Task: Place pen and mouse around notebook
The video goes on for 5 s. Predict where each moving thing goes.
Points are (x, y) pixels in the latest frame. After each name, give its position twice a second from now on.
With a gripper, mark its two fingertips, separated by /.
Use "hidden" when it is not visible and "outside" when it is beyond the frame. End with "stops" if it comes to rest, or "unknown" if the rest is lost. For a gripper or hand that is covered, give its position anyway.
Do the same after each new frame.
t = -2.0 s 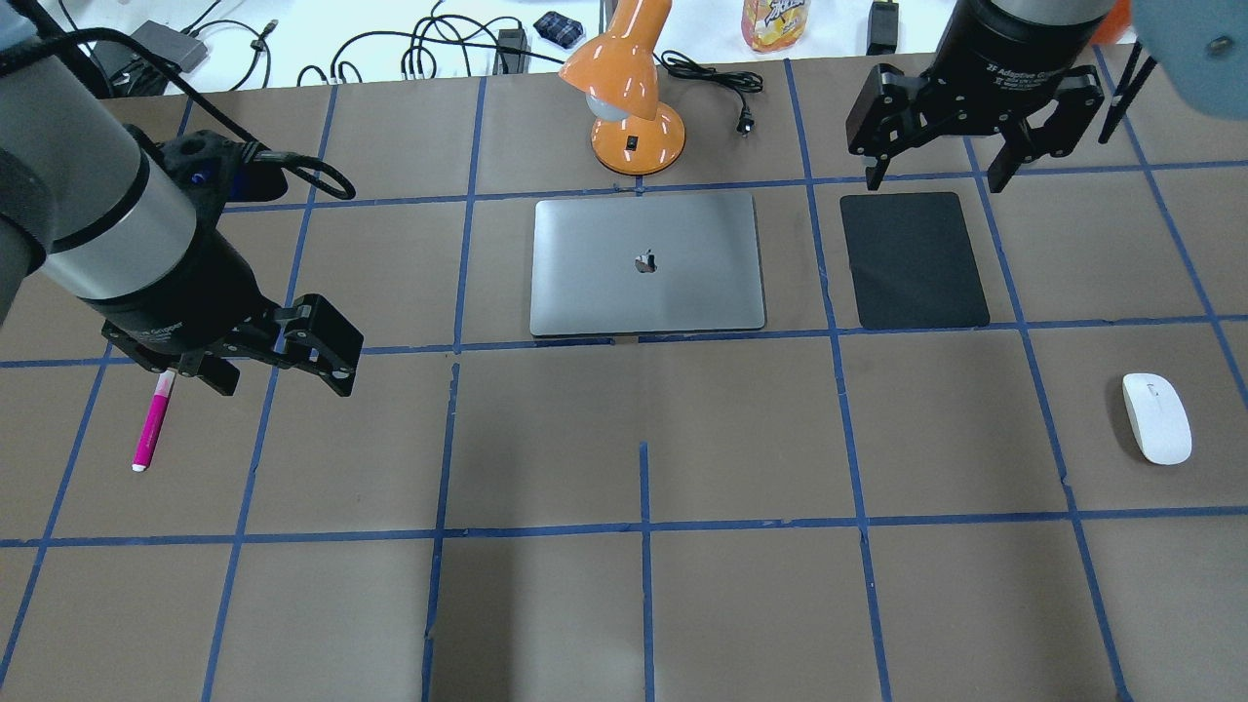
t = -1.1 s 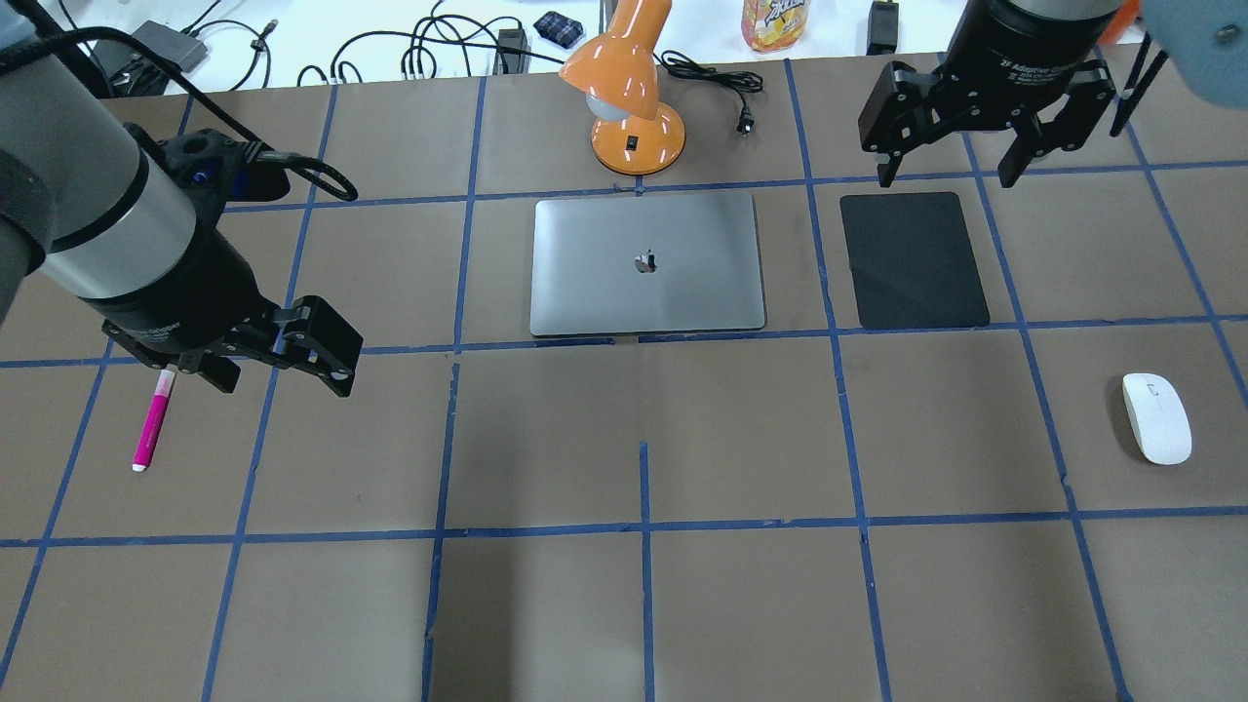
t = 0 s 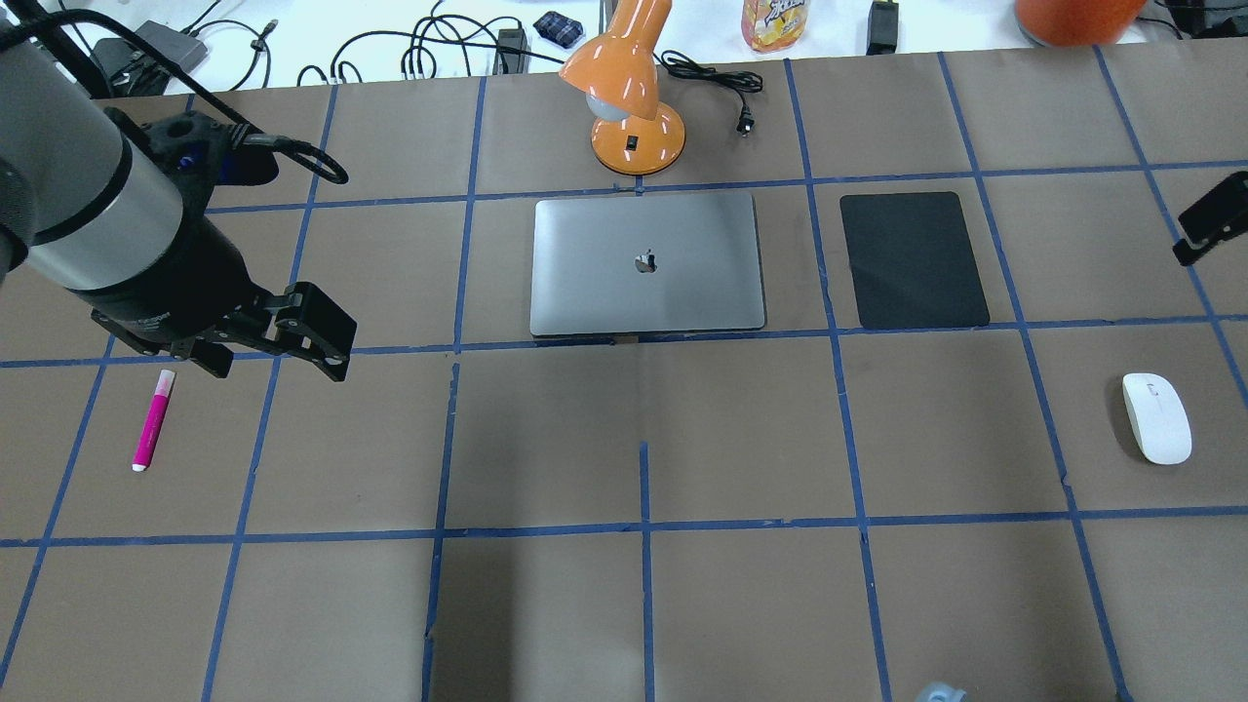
pink pen: (152, 421) (152, 421) (152, 421) (152, 421) (152, 421) (152, 421) (152, 421) (147, 421) (140, 421) (138, 417) (178, 374)
white computer mouse: (1156, 417) (1156, 417) (1156, 417) (1156, 417) (1160, 415) (1167, 395) (1134, 305) (1064, 273) (984, 257) (913, 243) (913, 253)
robot's left gripper: (233, 368)/(340, 370) (180, 361)/(285, 351) (72, 373)/(166, 352) (71, 403)/(152, 385) (85, 401)/(156, 399) (101, 420)/(164, 421) (124, 429)/(165, 430) (134, 433)/(167, 434) (139, 437)/(151, 438) (129, 435)/(141, 434) (173, 388)/(186, 383)
robot's right gripper: (1184, 258)/outside (1180, 377)/outside (1132, 417)/(1210, 408) (1125, 428)/(1201, 422) (1124, 432)/(1193, 430) (1149, 413)/(1201, 412) (1125, 331)/(1176, 329) (985, 239)/(1034, 236) (897, 237)/(943, 237) (890, 254)/(935, 252) (888, 259)/(943, 256)

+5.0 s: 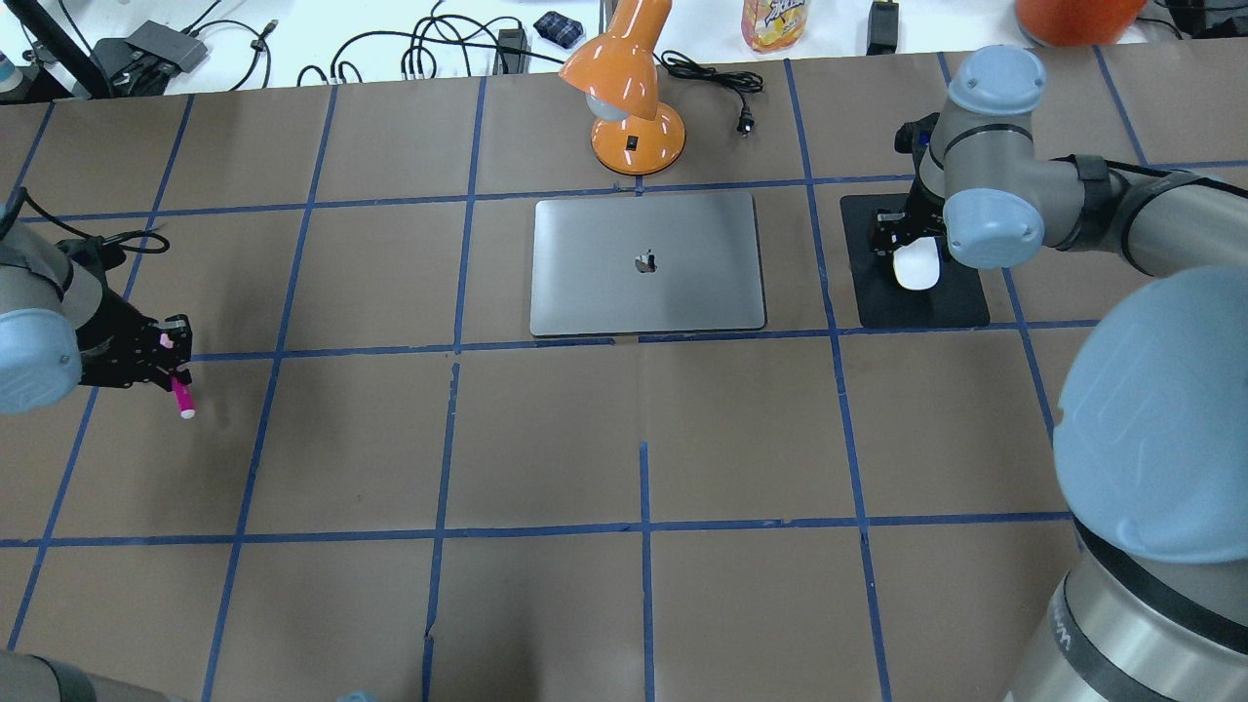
pink pen: (175, 374) (274, 341) (383, 340) (496, 355) (566, 366) (614, 376) (633, 386) stops
robot's left gripper: (171, 390)/(184, 384) (276, 351)/(287, 342) (393, 344)/(401, 334) (501, 367)/(507, 355) (573, 383)/(578, 371) (636, 386)/(638, 374) (647, 405)/(651, 385) (575, 378)/(611, 326) (436, 304)/(507, 270) (300, 264)/(389, 245) (248, 268)/(344, 251)
robot's right gripper: (889, 259)/(942, 256) (892, 234)/(963, 231) (857, 201)/(946, 200) (845, 186)/(951, 190) (844, 203)/(953, 205) (845, 200)/(953, 193) (845, 200)/(952, 192) (844, 199)/(952, 192) (843, 197)/(950, 190) stops

